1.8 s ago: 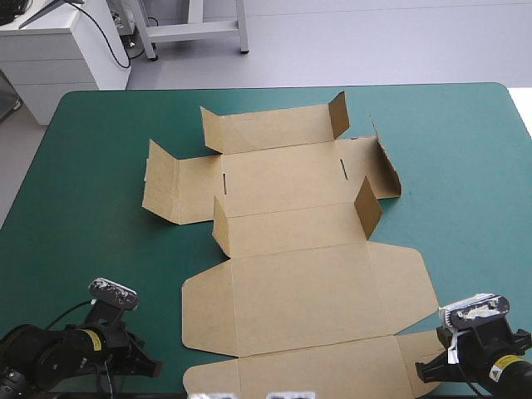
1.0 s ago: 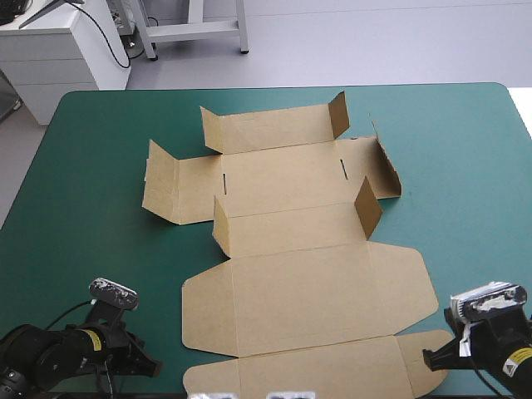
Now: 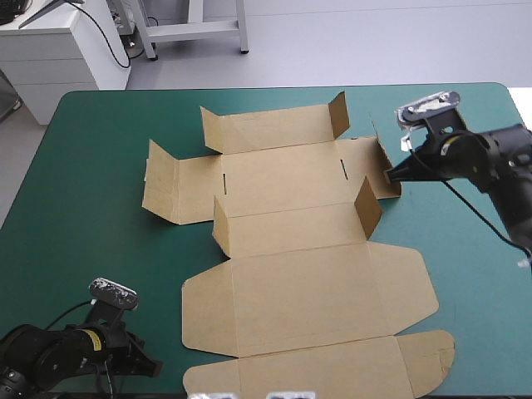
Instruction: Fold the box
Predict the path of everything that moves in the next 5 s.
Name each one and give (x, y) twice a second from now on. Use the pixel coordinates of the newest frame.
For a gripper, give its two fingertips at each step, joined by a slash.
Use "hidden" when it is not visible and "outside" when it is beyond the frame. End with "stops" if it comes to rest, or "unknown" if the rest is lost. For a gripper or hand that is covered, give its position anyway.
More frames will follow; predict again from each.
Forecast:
brown cardboard box: (296, 251) (296, 251) (296, 251) (296, 251) (296, 251) (302, 250) (313, 247) (327, 245) (336, 244) (332, 243) (320, 245)
right gripper: (415, 155)/(421, 150) (379, 145)/(395, 138) (369, 158)/(391, 151) (374, 167)/(390, 160) (379, 161)/(384, 160) (378, 153)/(383, 150) (355, 147)/(359, 143) (324, 141)/(326, 137) (295, 142)/(296, 137) (273, 153)/(273, 148) (254, 159)/(253, 154)

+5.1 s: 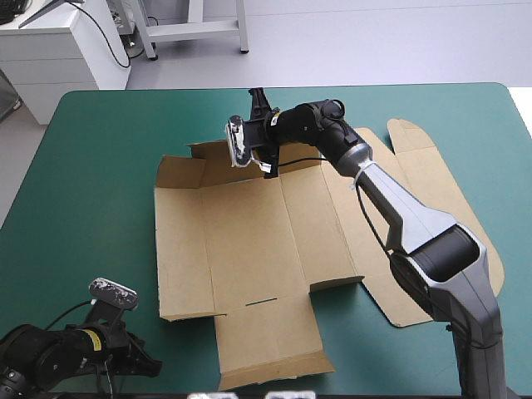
left gripper: (138, 341)/(141, 344) (138, 341)/(141, 344) (138, 341)/(141, 344) (138, 341)/(141, 344) (138, 341)/(141, 344) (138, 341)/(141, 344) (138, 341)/(141, 344) (138, 341)/(141, 344) (138, 339)/(141, 343) (131, 308)/(133, 312) (127, 257)/(130, 261)
right gripper: (249, 160)/(249, 155) (247, 160)/(247, 154) (247, 161)/(248, 149) (269, 157)/(272, 128) (325, 133)/(334, 108) (392, 133)/(408, 114) (437, 199)/(454, 184) (457, 301)/(466, 288) (455, 322)/(460, 312) (455, 313)/(459, 307) (455, 313)/(459, 307)

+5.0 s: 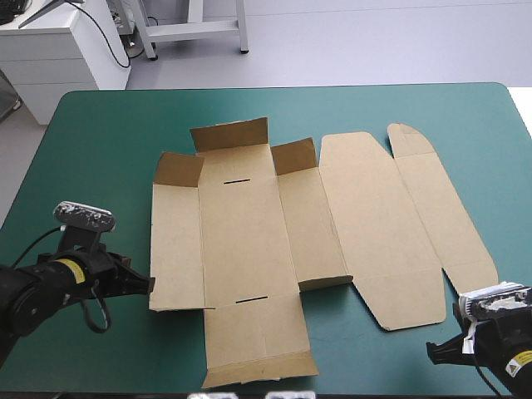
brown cardboard box: (312, 241) (312, 241) (312, 241) (312, 241) (312, 241) (312, 241) (313, 240) (317, 242) (327, 254) (327, 262) (310, 262)
left gripper: (126, 259)/(129, 263) (132, 247)/(136, 252) (122, 249)/(127, 255) (142, 265)/(138, 273) (159, 269)/(151, 281) (176, 264)/(167, 279) (184, 261)/(178, 271) (193, 246)/(191, 250) (226, 190)/(224, 189) (250, 152)/(249, 149) (259, 142)/(259, 138)
right gripper: (455, 313)/(459, 307) (455, 313)/(459, 307) (455, 313)/(459, 307) (455, 313)/(459, 307) (455, 313)/(459, 307) (455, 313)/(459, 307) (455, 313)/(459, 307) (455, 313)/(459, 307) (455, 313)/(459, 307) (459, 311)/(463, 304) (471, 305)/(475, 299)

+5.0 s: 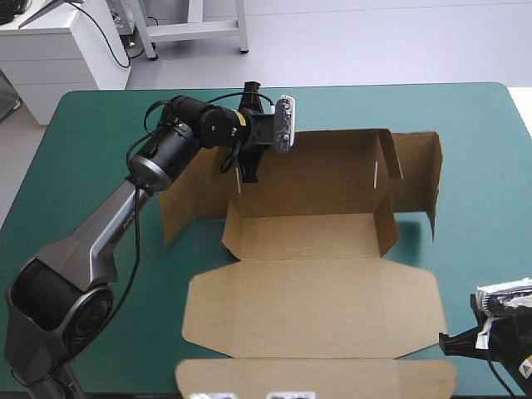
brown cardboard box: (309, 262) (290, 273) (282, 274) (279, 275) (275, 275) (268, 275) (268, 275) (267, 276) stops
left gripper: (259, 141)/(259, 137) (251, 161)/(251, 157) (237, 172)/(237, 167) (239, 173)/(239, 168) (235, 172)/(235, 167) (229, 175)/(229, 170) stops
right gripper: (471, 305)/(476, 298) (473, 300)/(477, 294) (449, 284)/(454, 279) (428, 218)/(432, 213) (412, 145)/(417, 140) (379, 127)/(383, 124) (367, 140)/(371, 137) (367, 159)/(371, 156) (361, 190)/(364, 186) (352, 209)/(361, 202) (343, 218)/(361, 204)

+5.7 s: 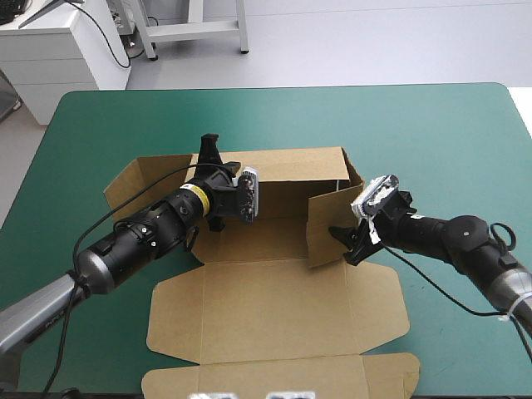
brown cardboard box: (263, 277) (263, 277) (263, 277) (266, 282) (270, 289) (272, 291) (273, 291) (273, 291) (282, 286) (294, 280) (307, 273)
left gripper: (230, 179)/(230, 174) (230, 179)/(230, 174) (230, 180)/(230, 175) (231, 203)/(230, 175) (237, 234)/(239, 188) (246, 251)/(250, 199) (178, 213)/(164, 176) (93, 192)/(79, 170) (73, 190)/(64, 173) (77, 189)/(70, 174) (81, 188)/(76, 175)
right gripper: (330, 230)/(362, 208) (332, 217)/(357, 201) (338, 212)/(348, 204) (338, 211)/(344, 205) (337, 210)/(343, 205) (337, 210)/(343, 205) (337, 210)/(343, 205) (337, 210)/(343, 205) (346, 208)/(353, 204) (360, 205)/(366, 202) (372, 201)/(378, 198)

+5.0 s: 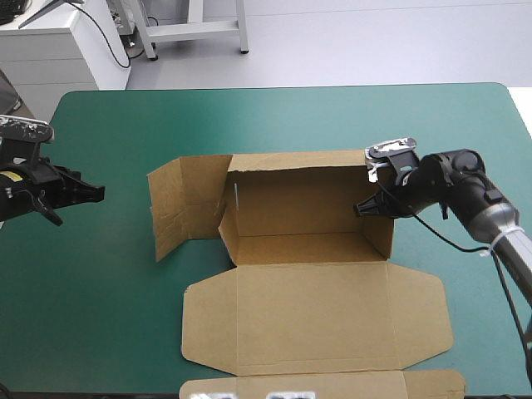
brown cardboard box: (306, 273) (317, 270) (315, 262) (315, 262) (315, 262) (320, 260) (336, 254) (348, 228) (349, 218) (347, 218) (345, 218)
left gripper: (81, 188)/(76, 175) (81, 188)/(76, 174) (82, 184)/(79, 173) (83, 182)/(80, 173) (83, 180)/(81, 173) (83, 179)/(81, 173) (83, 179)/(81, 174) (76, 183)/(74, 178) (97, 191)/(96, 186) (134, 200)/(132, 195) (166, 208)/(165, 203)
right gripper: (372, 203)/(378, 200) (365, 182)/(372, 179) (353, 183)/(373, 177) (356, 189)/(371, 184) (359, 195)/(369, 191) (367, 194)/(373, 192) (387, 179)/(393, 176) (424, 150)/(429, 148) (438, 140)/(443, 137) stops

